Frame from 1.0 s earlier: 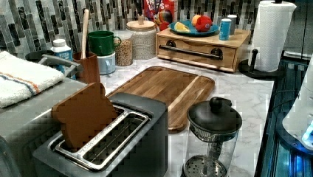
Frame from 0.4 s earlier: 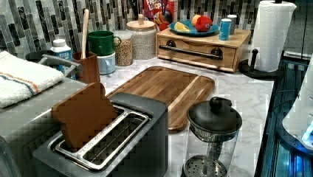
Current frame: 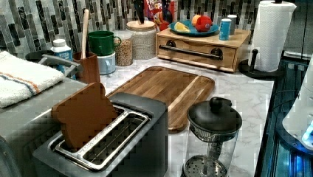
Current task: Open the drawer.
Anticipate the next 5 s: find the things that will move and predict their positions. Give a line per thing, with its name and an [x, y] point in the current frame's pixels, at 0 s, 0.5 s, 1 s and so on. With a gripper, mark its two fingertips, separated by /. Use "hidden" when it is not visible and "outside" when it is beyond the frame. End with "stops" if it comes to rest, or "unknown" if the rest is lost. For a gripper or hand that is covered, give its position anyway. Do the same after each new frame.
wooden drawer with black handle: [201, 47] [201, 47] [201, 47] [201, 47] [201, 47] [201, 47] [201, 48] [201, 48] [199, 50] [192, 55] [186, 61]
black robot gripper: [142, 23]/[164, 20] [158, 30]/[173, 24] [170, 33]/[182, 26] [177, 34]/[188, 28] [178, 41]/[188, 34] [176, 51]/[186, 43] [178, 60]/[189, 51] [179, 61]/[190, 53] [176, 65]/[188, 57] [168, 72]/[180, 63] [160, 80]/[173, 70]

